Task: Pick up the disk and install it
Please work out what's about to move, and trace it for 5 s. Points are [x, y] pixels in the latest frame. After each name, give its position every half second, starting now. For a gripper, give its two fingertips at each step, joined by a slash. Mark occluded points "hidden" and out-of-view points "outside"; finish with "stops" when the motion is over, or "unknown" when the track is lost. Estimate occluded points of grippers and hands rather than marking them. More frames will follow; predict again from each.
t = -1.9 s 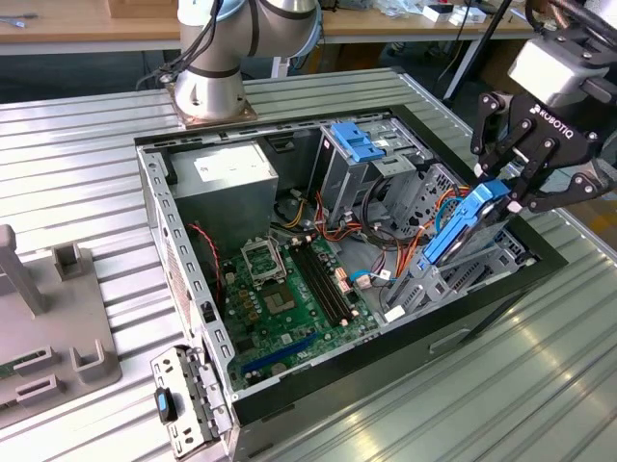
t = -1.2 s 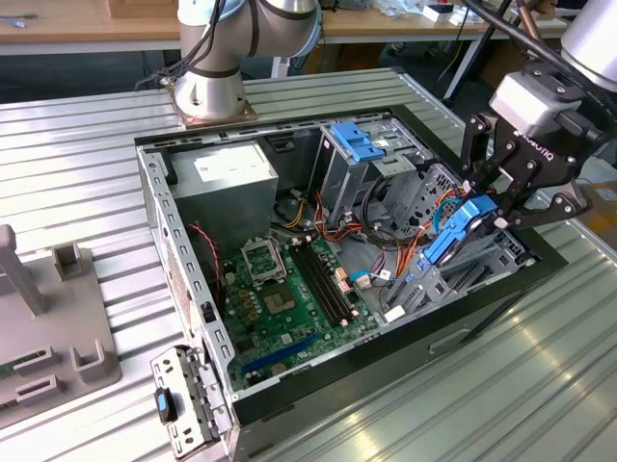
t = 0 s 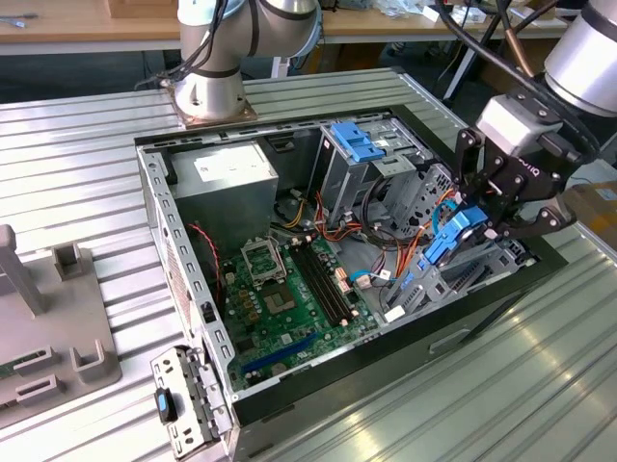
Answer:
hard disk in blue caddy: [451, 250] [451, 251] [450, 251] [450, 252] [450, 252] [451, 251] [452, 248] [448, 256] [440, 270] stops

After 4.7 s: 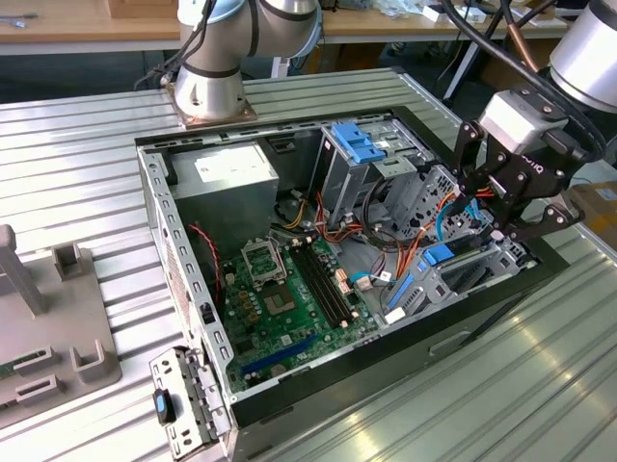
black Robotiq gripper: [450, 213]/[478, 244] [450, 213]/[479, 244] [451, 213]/[479, 244] [452, 213]/[480, 244] [452, 213]/[480, 243] [454, 210]/[482, 240] [458, 205]/[486, 235] [464, 198]/[491, 228] [474, 194]/[501, 223] stops

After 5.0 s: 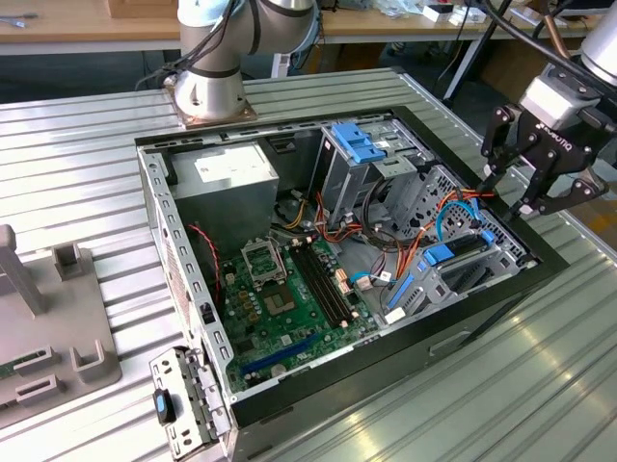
black Robotiq gripper: [478, 193]/[505, 220] [474, 195]/[501, 224] [469, 198]/[496, 227] [468, 204]/[495, 233] [467, 210]/[494, 239] [466, 216]/[492, 246] [464, 218]/[490, 248] [461, 216]/[487, 245] [457, 213]/[483, 242] [457, 213]/[483, 242] [459, 208]/[486, 237]

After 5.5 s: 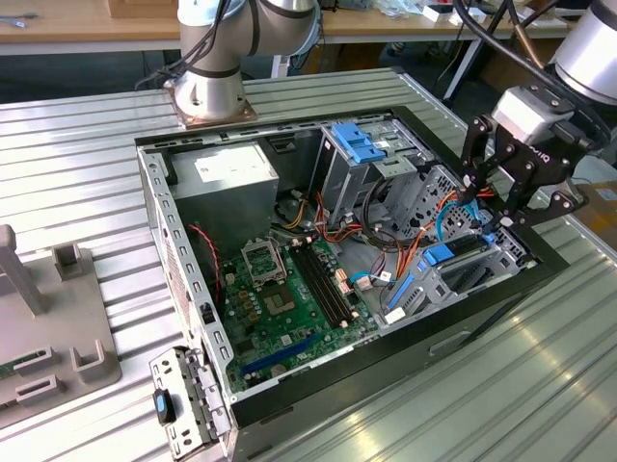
black Robotiq gripper: [458, 204]/[485, 233] [459, 200]/[487, 228] [461, 196]/[489, 224] [465, 193]/[493, 220] [470, 190]/[498, 217] [474, 189]/[502, 215] [477, 188]/[505, 213] [479, 186]/[508, 210] [481, 184]/[511, 207] [484, 183]/[514, 205] [485, 183]/[516, 203]

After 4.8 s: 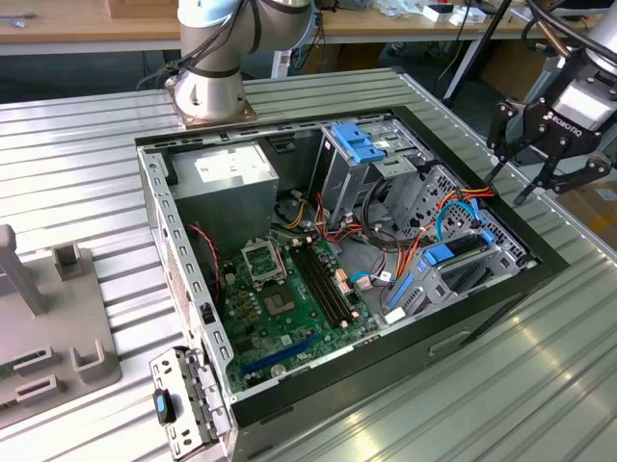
black Robotiq gripper: [485, 182]/[516, 203] [485, 183]/[515, 203] [484, 185]/[515, 203] [484, 187]/[515, 203] [484, 188]/[515, 203] [484, 188]/[515, 201] [484, 189]/[515, 200] [482, 189]/[513, 201] [482, 191]/[512, 202] [489, 195]/[504, 201] [492, 197]/[501, 201]

